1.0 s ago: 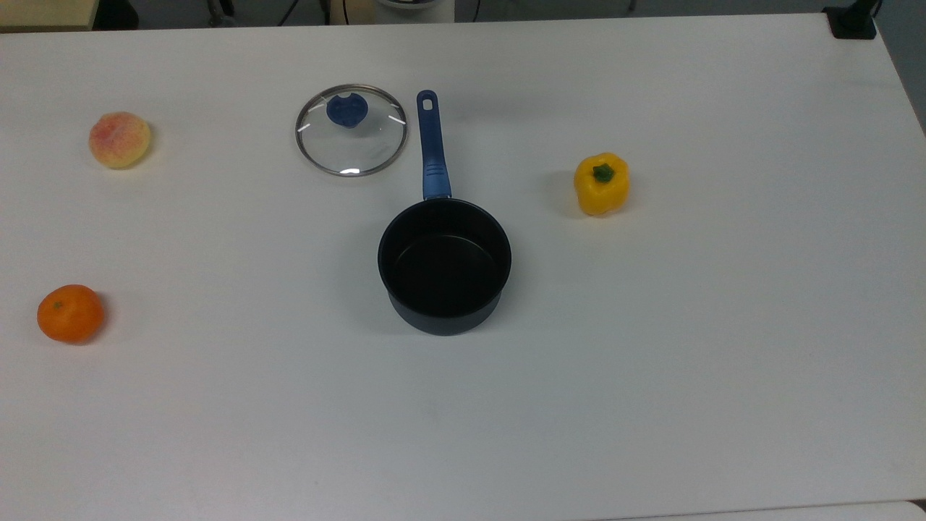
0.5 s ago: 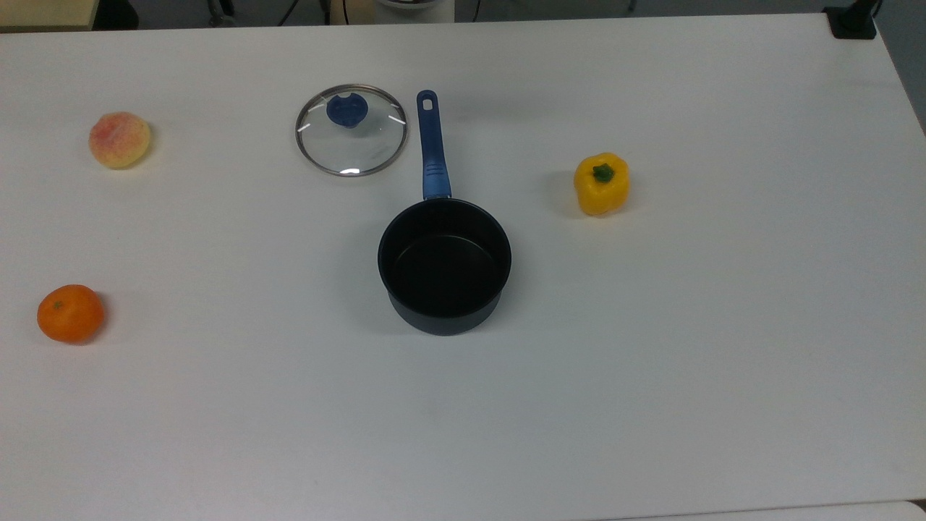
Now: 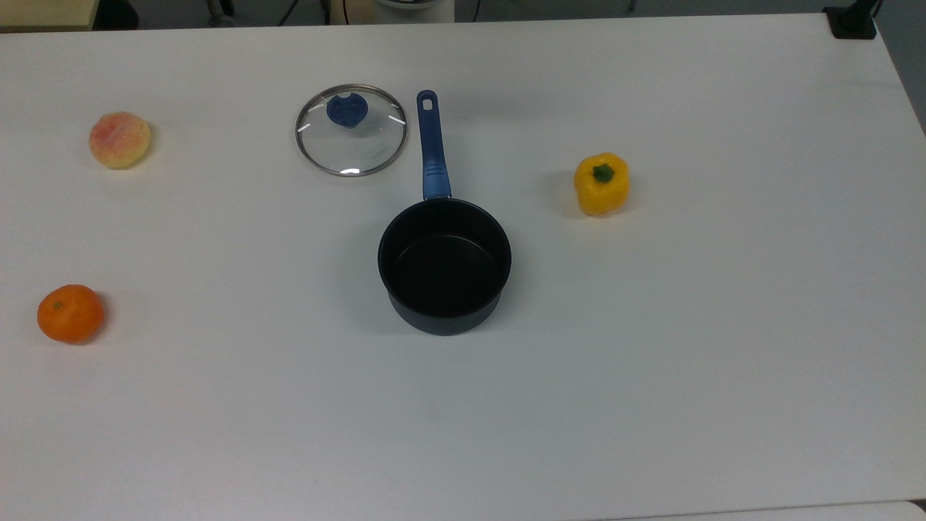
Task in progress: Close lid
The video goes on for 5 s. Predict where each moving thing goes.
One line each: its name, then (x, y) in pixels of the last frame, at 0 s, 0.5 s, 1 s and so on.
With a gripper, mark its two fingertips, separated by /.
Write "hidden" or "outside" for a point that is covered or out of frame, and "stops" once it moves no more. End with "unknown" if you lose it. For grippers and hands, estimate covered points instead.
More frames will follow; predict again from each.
glass lid with blue knob: (352, 130) (352, 130) (352, 130) (352, 130) (352, 130) (352, 130) (352, 130) (353, 130) (352, 125) (324, 81) (341, 71)
black two-finger robot gripper: outside outside outside (352, 19)/(422, 10) (330, 59)/(400, 54) (309, 95)/(375, 92) (314, 116)/(379, 112) (326, 123)/(374, 118) (327, 119)/(373, 115) (294, 73)/(349, 70) (305, 58)/(366, 57)

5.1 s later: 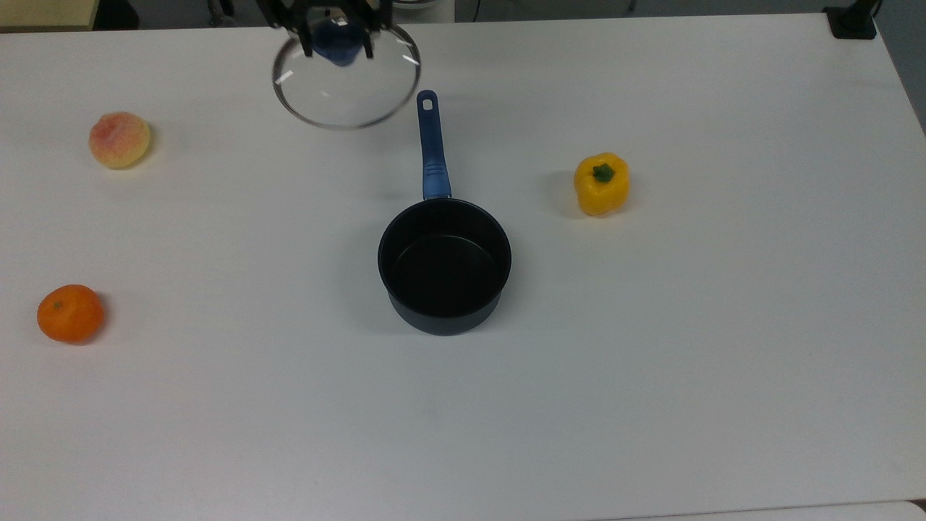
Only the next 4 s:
glass lid with blue knob: (346, 71) (401, 163) (429, 225) (437, 245) (440, 251) (443, 256) stops
black two-finger robot gripper: (308, 56)/(370, 56) (367, 150)/(425, 156) (397, 212)/(455, 216) (405, 232)/(463, 235) (410, 238)/(466, 241) (414, 244)/(470, 247) (415, 245)/(474, 248) (388, 211)/(466, 219) outside

